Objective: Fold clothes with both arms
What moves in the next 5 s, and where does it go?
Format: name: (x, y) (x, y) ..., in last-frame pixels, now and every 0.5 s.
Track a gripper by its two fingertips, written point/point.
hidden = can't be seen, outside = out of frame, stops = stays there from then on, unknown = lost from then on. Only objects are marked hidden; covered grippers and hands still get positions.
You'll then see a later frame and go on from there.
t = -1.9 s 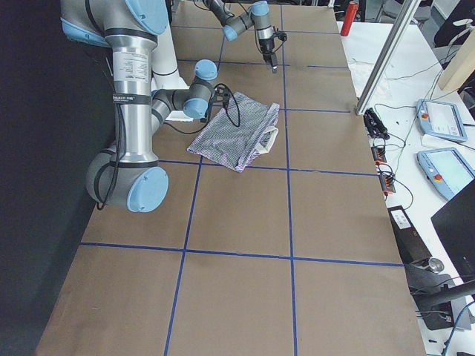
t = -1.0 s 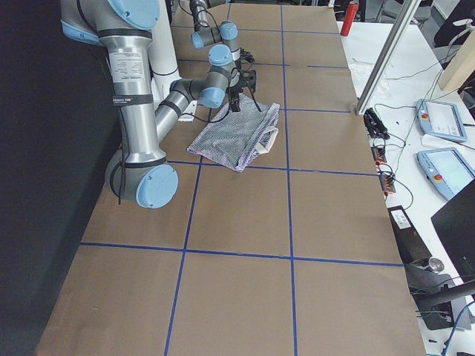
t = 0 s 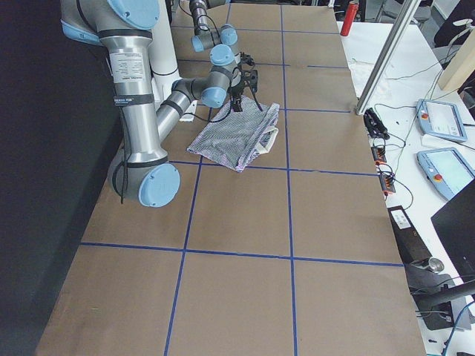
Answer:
striped polo shirt: (237, 133) (238, 132) (238, 132) (246, 124) (255, 118) (264, 114) (272, 111) stops
robot's left gripper: (237, 93)/(241, 96) (239, 95)/(239, 95) (244, 92)/(244, 92) (263, 87)/(263, 87) (289, 86)/(289, 86) (311, 88)/(311, 88) (316, 91)/(317, 92) (317, 83)/(320, 88) (303, 70)/(307, 76) (294, 61)/(296, 67) (293, 60)/(295, 66)
robot's right gripper: (242, 93)/(240, 111) (242, 94)/(240, 111) (242, 94)/(240, 112) (242, 94)/(241, 112) (242, 94)/(240, 111) (242, 94)/(240, 111) (241, 94)/(240, 112) (245, 101)/(243, 117) (250, 105)/(250, 119) (246, 111)/(247, 122) (237, 116)/(238, 126)

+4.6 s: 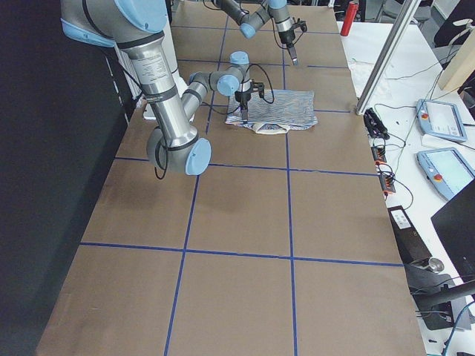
robot's right gripper: (245, 112)/(246, 123) (237, 116)/(238, 126) (236, 118)/(237, 128) (235, 121)/(236, 130) (235, 124)/(237, 133) (235, 131)/(236, 140) (249, 114)/(251, 123) (256, 113)/(260, 121) (256, 119)/(260, 127) (255, 122)/(259, 130) (257, 129)/(261, 138)

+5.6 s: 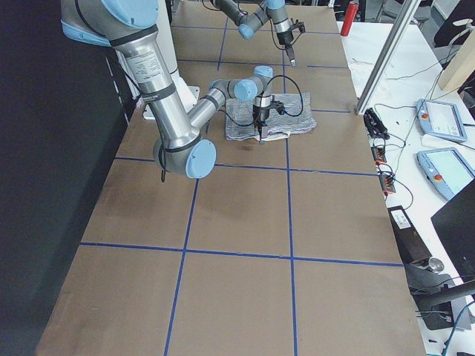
robot's right gripper: (257, 135)/(262, 143) (271, 120)/(276, 129) (277, 121)/(283, 130) (281, 126)/(287, 135) (281, 126)/(288, 134) (282, 127)/(288, 135) (284, 129)/(291, 137) (288, 132)/(296, 140) (299, 141)/(309, 149) (306, 121)/(315, 129) (305, 118)/(314, 126)

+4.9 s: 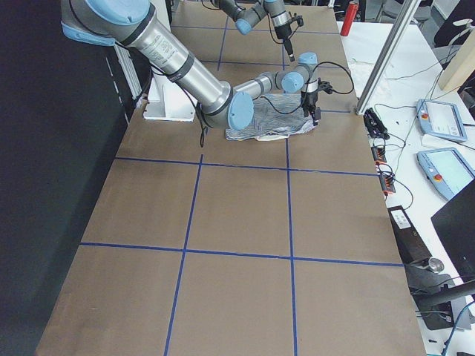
robot's left gripper: (291, 58)/(293, 63) (291, 58)/(293, 63) (291, 58)/(293, 63) (291, 58)/(292, 63) (290, 59)/(292, 63) (269, 69)/(274, 72) (240, 81)/(247, 87) (227, 91)/(235, 98) (226, 93)/(233, 100) stops
robot's right gripper: (306, 118)/(314, 126) (305, 120)/(314, 128) (309, 124)/(317, 131) (316, 132)/(325, 140) (320, 133)/(331, 141) (302, 120)/(311, 131) (280, 118)/(284, 133) (275, 116)/(276, 131) stops

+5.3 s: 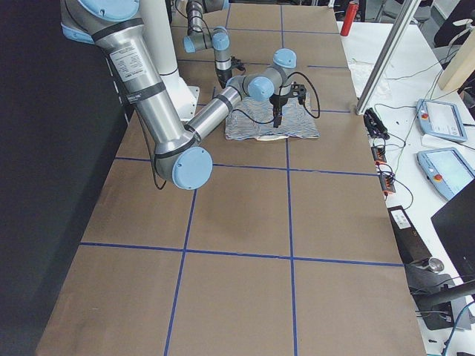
robot's left gripper: (228, 98)/(228, 98) (226, 92)/(227, 93) (226, 91)/(227, 91) (226, 90)/(226, 90) (226, 89)/(226, 89) (226, 89)/(226, 89) (226, 89)/(226, 89) (226, 89)/(226, 89) (225, 89)/(226, 89) (225, 89)/(226, 89) (222, 84)/(222, 84)
robot's right gripper: (274, 112)/(275, 127) (269, 107)/(265, 121) (253, 105)/(242, 116) (241, 112)/(228, 121) (237, 120)/(224, 129) (237, 124)/(224, 132) (236, 125)/(225, 131) (235, 125)/(226, 130) (234, 124)/(230, 126) (233, 122)/(231, 123) (230, 116)/(228, 116)

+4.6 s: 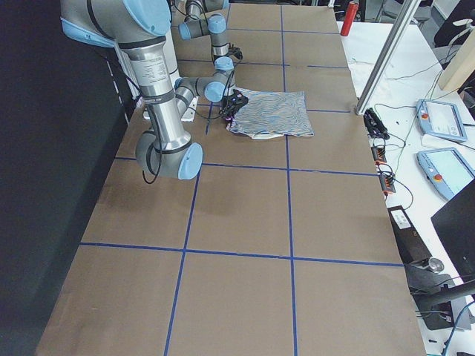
striped polo shirt: (267, 114) (262, 112) (257, 110) (256, 108) (263, 108) (266, 108) (269, 109) (271, 109) (274, 110) stops
robot's left gripper: (225, 89)/(226, 89) (220, 83)/(220, 83) (211, 77)/(212, 77) (221, 73)/(221, 73) (240, 73)/(240, 73) (250, 74)/(250, 74) (269, 77)/(269, 77) (300, 62)/(306, 65) (297, 56)/(306, 60) (289, 52)/(297, 56) (288, 51)/(295, 55)
robot's right gripper: (232, 122)/(231, 122) (228, 114)/(227, 114) (217, 107)/(216, 108) (233, 103)/(232, 104) (252, 103)/(251, 104) (263, 105)/(262, 106) (277, 107)/(276, 108) (302, 107)/(295, 114) (305, 104)/(295, 115) (291, 112)/(286, 123) (288, 121)/(287, 130)

